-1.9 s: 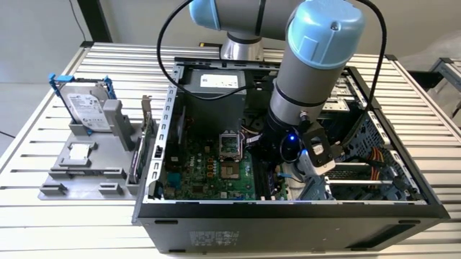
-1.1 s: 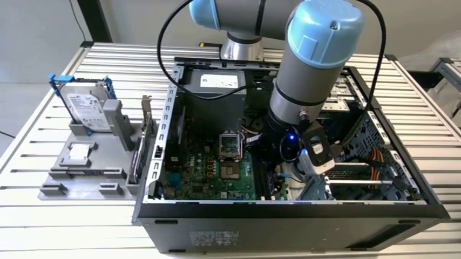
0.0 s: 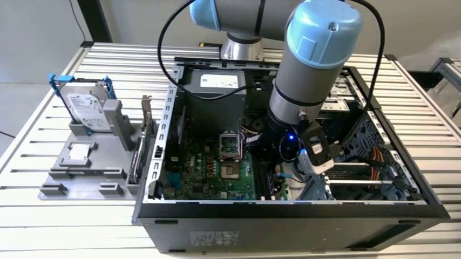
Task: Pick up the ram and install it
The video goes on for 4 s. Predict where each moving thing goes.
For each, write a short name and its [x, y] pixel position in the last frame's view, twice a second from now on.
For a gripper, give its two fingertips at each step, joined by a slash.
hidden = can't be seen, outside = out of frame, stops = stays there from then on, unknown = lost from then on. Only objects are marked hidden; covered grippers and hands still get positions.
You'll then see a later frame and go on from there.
gripper: [269, 168]/[269, 168] [269, 168]/[269, 168] [269, 168]/[269, 168] [269, 168]/[269, 168] [269, 168]/[269, 168] [290, 166]/[251, 164] [291, 165]/[251, 162] [294, 159]/[253, 157] [295, 157]/[253, 154]

